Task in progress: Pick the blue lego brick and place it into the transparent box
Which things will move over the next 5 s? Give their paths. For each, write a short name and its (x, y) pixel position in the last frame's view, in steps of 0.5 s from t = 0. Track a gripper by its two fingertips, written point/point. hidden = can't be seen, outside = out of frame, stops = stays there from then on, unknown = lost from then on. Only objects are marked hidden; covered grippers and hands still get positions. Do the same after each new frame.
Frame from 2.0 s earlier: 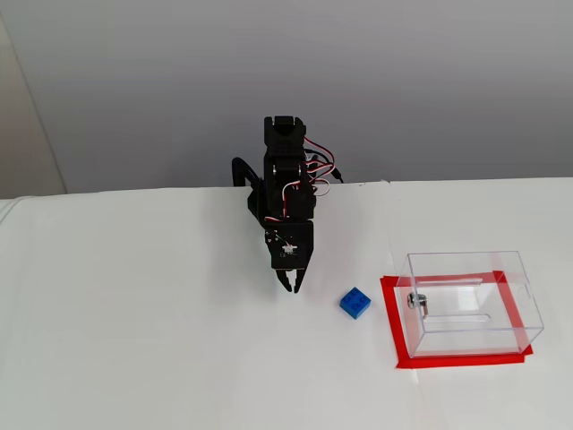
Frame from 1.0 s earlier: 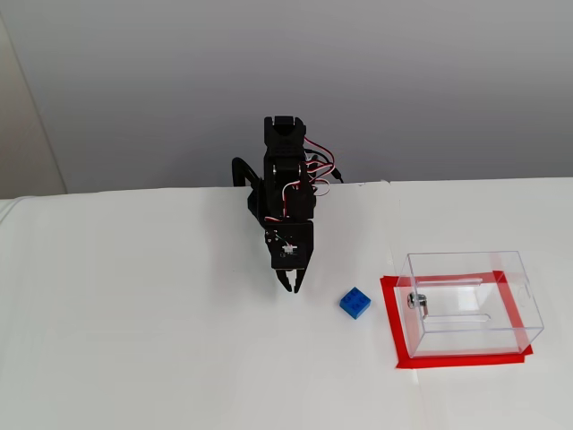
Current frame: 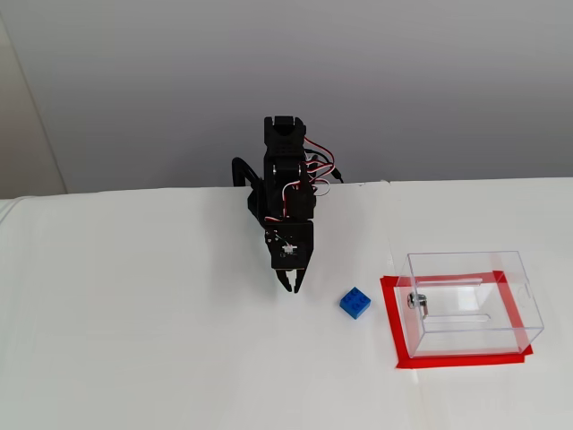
gripper: (292, 289)/(292, 289) (292, 289)/(292, 289) (292, 289)/(292, 289) (292, 289)/(292, 289) (292, 289)/(292, 289) (293, 287)/(293, 287) (294, 283)/(293, 283) (294, 280)/(294, 280) (315, 280)/(314, 280) (335, 282)/(335, 282) (339, 283)/(315, 292)

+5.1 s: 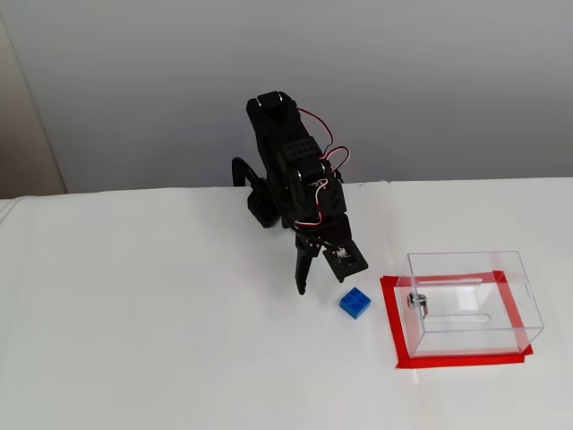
gripper: (340, 283)/(315, 293) (348, 283)/(323, 295) (360, 286)/(336, 300) (362, 291)/(340, 304) (367, 288)/(345, 302) (367, 285)/(346, 300) (363, 288)/(341, 302) (361, 295)/(339, 309) (364, 302)/(343, 316) (363, 303)/(348, 313) (364, 303)/(353, 310)

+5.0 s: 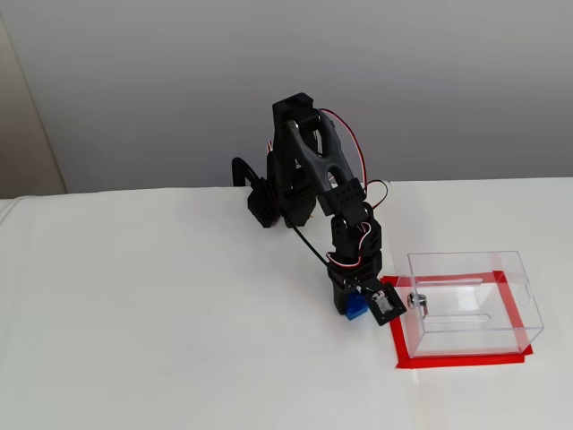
blue lego brick: (354, 305) (360, 306) (376, 297) (377, 272) (384, 259) (427, 257) (452, 263) (477, 270) (485, 275) (455, 288) (446, 303)
gripper: (364, 303)/(353, 310) (365, 304)/(355, 310) (385, 297)/(374, 304) (387, 277)/(374, 283) (388, 267)/(375, 274) (445, 263)/(434, 272) (484, 274)/(477, 285) (489, 272)/(482, 283) stops

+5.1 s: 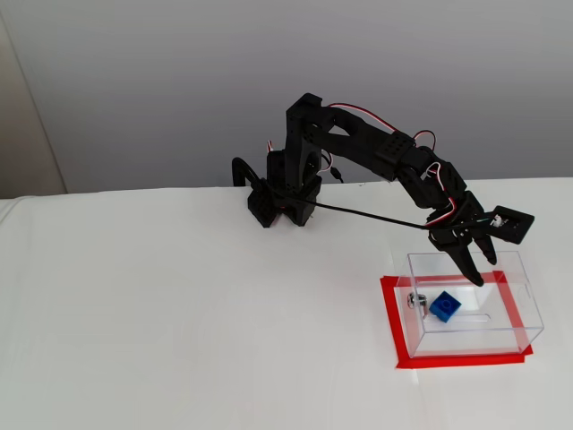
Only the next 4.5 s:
gripper: (491, 269)/(483, 282) (486, 276)/(483, 280) (464, 277)/(464, 277) (391, 276)/(391, 276) (333, 272)/(332, 272) (300, 287)/(300, 287) (294, 296)/(294, 296) (294, 292)/(294, 292) stops

